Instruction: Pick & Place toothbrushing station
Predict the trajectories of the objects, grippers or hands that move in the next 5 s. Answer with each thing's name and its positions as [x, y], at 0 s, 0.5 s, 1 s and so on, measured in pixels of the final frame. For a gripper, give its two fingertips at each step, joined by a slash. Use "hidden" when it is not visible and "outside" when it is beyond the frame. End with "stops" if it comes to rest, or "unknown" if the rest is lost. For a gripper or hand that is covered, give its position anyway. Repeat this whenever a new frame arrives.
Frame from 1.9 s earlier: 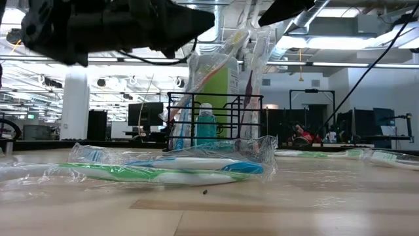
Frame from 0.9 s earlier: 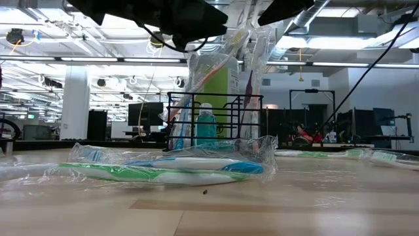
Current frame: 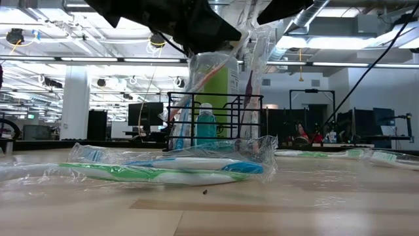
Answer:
wrapped orange toothbrush: [205, 78] [205, 78] [202, 75] [192, 74] [186, 80] [181, 86] [178, 91] stops
robot's left gripper: [238, 46]/[240, 38] [239, 41]/[239, 41] [237, 32]/[237, 32] [221, 24]/[221, 24] [193, 22]/[193, 22] [185, 31]/[185, 31] [180, 54]/[180, 54] [180, 57]/[181, 56] [180, 61]/[181, 53] [168, 47]/[168, 38] [135, 71]/[135, 62]

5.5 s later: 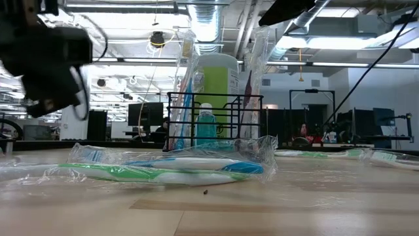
wrapped blue and white toothbrush: hidden hidden hidden hidden hidden hidden [2, 149] [17, 134] [51, 121] [117, 96] [151, 60]
robot's left gripper: [81, 104]/[80, 93] [43, 106]/[45, 100] outside outside outside outside outside [22, 137]/[22, 137] [91, 96]/[91, 96] [133, 59]/[133, 59] [154, 28]/[154, 28]

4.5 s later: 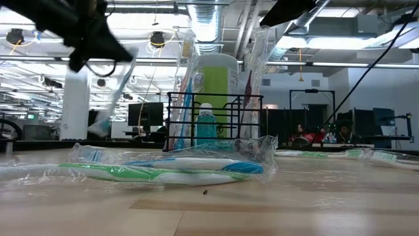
wrapped blue and white toothbrush: [117, 96] [151, 60] [169, 58] [176, 53] [178, 48] [178, 50] [178, 54] [180, 58] [181, 82] [181, 102] [181, 106]
robot's left gripper: [133, 59]/[133, 59] [154, 28]/[154, 28] [168, 26]/[168, 26] [177, 20]/[177, 20] [177, 21]/[177, 21] [177, 20]/[177, 20] [178, 22]/[178, 22] [179, 19]/[179, 19] [186, 49]/[186, 49] [189, 72]/[189, 72] [188, 77]/[189, 76]

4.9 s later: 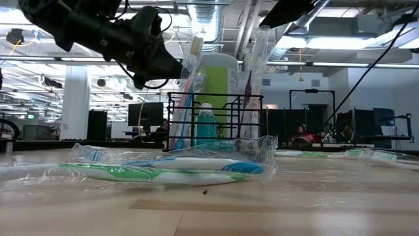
wrapped green and white toothbrush: [317, 154] [317, 154] [317, 154] [317, 154] [317, 154] [317, 154] [317, 153] [316, 152] [307, 130] [295, 104] [282, 78]
robot's left gripper: [189, 76]/[189, 76] [181, 68]/[183, 62] [175, 56]/[176, 49] [173, 51]/[173, 43] [173, 51]/[173, 43] [173, 51]/[173, 43] [173, 51]/[173, 43] [173, 51]/[173, 43] [173, 50]/[173, 42] [174, 48]/[174, 40] [177, 34]/[177, 26]
robot's right gripper: [261, 28]/[261, 29] [262, 29]/[262, 30] [276, 54]/[276, 55] [303, 99]/[304, 99] [325, 125]/[326, 125] [331, 137]/[332, 137] [340, 157]/[341, 154] [337, 156]/[337, 156] [331, 143]/[331, 143] [311, 105]/[311, 105] [303, 86]/[303, 86]

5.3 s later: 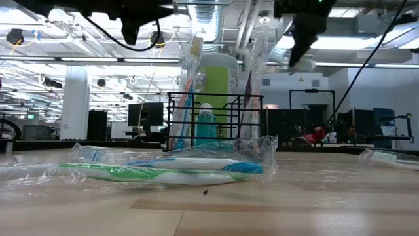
wrapped green and white toothbrush: [274, 63] [256, 25] [240, 12] [225, 4] [216, 1] [211, 1] [207, 1] [206, 1] [206, 1] hidden hidden
robot's left gripper: [173, 11]/[173, 1] outside outside outside outside [181, 0]/outside [184, 8]/outside outside outside outside outside
robot's right gripper: [290, 66]/[290, 66] [269, 32]/[269, 32] [255, 25]/[255, 25] [245, 7]/[245, 7] [232, 10]/[232, 10] [229, 8]/[229, 8] [226, 7]/[226, 7] [225, 9]/[225, 8] [224, 5]/[223, 2] outside outside

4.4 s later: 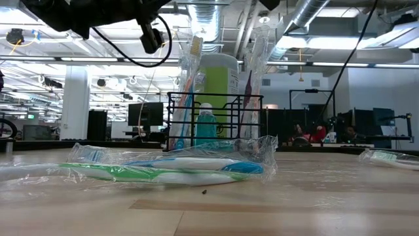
wrapped green and white toothbrush: hidden hidden hidden hidden hidden hidden hidden [204, 1] [209, 4] [214, 7] [239, 29]
robot's left gripper: outside outside outside outside outside outside outside outside outside [198, 2]/outside [197, 2]/outside

